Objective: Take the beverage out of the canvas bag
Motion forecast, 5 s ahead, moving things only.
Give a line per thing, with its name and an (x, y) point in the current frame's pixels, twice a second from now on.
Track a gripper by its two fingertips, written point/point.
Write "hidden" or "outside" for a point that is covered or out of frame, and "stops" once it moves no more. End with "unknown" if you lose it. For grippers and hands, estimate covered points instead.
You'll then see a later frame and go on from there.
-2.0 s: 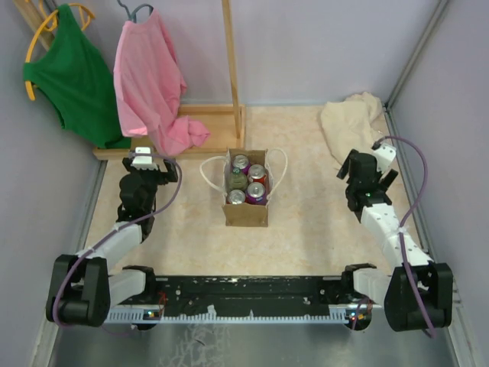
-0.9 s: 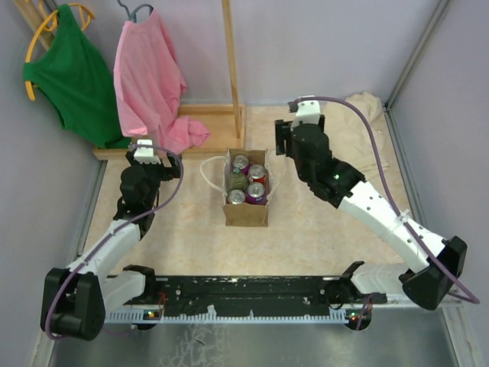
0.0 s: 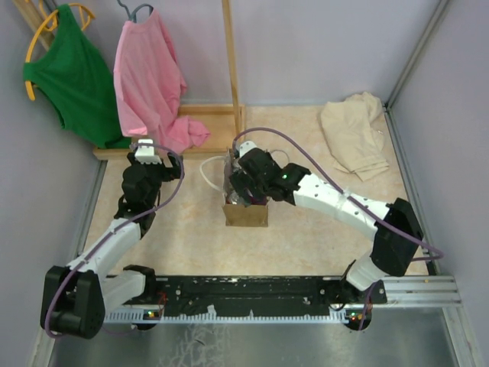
robot's right gripper: (244, 196)/(267, 181) (249, 210)/(271, 194) (252, 204)/(269, 190) (251, 203)/(267, 189) (251, 201)/(265, 190) (251, 199)/(266, 189) (251, 185)/(267, 175) (252, 167)/(269, 157) (252, 165)/(270, 155) (266, 142)/(286, 134) (317, 113)/(340, 113)

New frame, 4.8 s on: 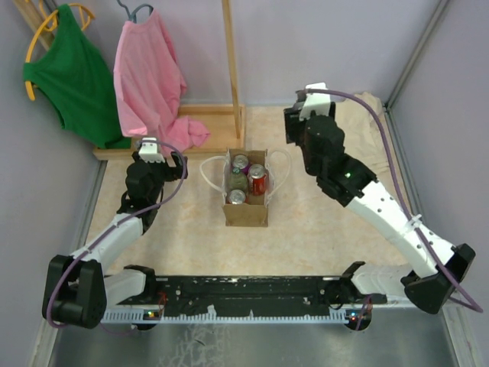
robot's right gripper: (294, 117)/(317, 114) (324, 141)/(344, 143) (315, 156)/(333, 157) (311, 156)/(328, 157) (309, 155)/(326, 155) (307, 158)/(333, 160) (318, 103)/(351, 107) (249, 134)/(277, 125) (232, 187)/(257, 174) (230, 206)/(253, 192) (227, 205)/(248, 193)

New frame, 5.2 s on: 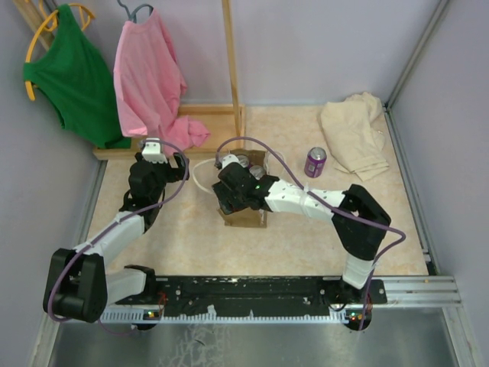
red cola can: hidden hidden hidden hidden hidden hidden (329, 181) (321, 185) stops
robot's right gripper: (227, 205)/(244, 195) (227, 205)/(243, 196) (238, 203)/(254, 192) (238, 189)/(254, 178) (252, 141)/(273, 131) (336, 132)/(359, 134) (322, 176)/(341, 177) (314, 177)/(332, 179) (312, 179)/(330, 181) (309, 180)/(336, 184) (303, 129)/(334, 130)

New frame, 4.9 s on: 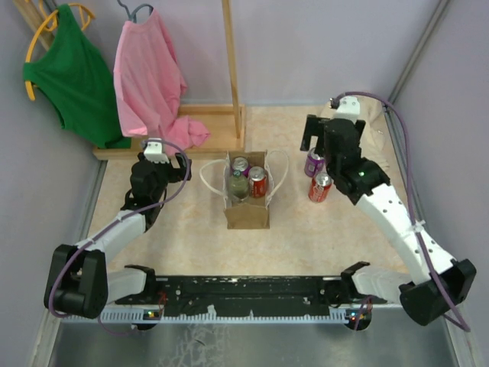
robot's right gripper: (309, 134)/(340, 137) (253, 151)/(276, 136) (245, 177)/(262, 157) (239, 191)/(253, 171) (235, 191)/(248, 176) (234, 187)/(247, 174) (233, 187)/(246, 174) (233, 187)/(247, 172) (228, 189)/(241, 174) stops

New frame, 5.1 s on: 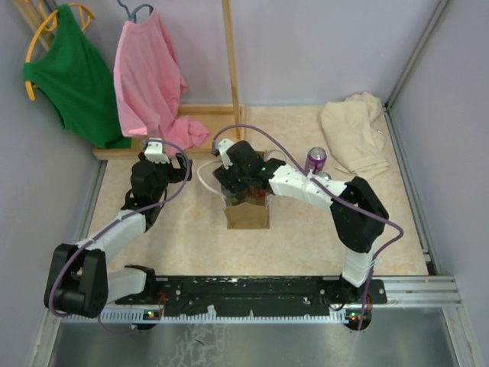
clear glass bottle: (238, 186) (238, 186) (238, 186) (239, 188) (240, 188) (242, 185) (243, 173) (243, 153) (265, 133) (285, 133) (289, 154)
robot's right gripper: (226, 190)/(239, 177) (226, 188)/(239, 177) (226, 188)/(239, 177) (229, 190)/(242, 179) (233, 190)/(246, 178) (232, 184)/(245, 172) (231, 171)/(246, 159) (232, 148)/(249, 136) (247, 120)/(266, 111) (284, 114)/(303, 110) (279, 147)/(297, 143)

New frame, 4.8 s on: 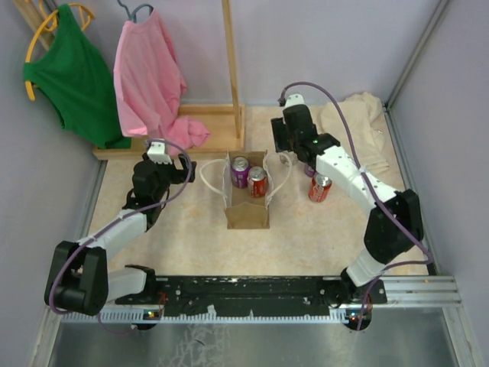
clear glass bottle: (289, 151) (288, 163) (289, 166) (288, 163) (288, 162) hidden hidden (288, 162) stops
robot's right gripper: (280, 140)/(298, 136) (280, 154)/(297, 151) (281, 157)/(297, 155) (281, 154)/(297, 152) (277, 151)/(302, 148) (271, 117)/(300, 112) (240, 139)/(258, 122) (233, 174)/(246, 157) (238, 183)/(253, 165) (243, 186)/(258, 169) (246, 186)/(258, 174)

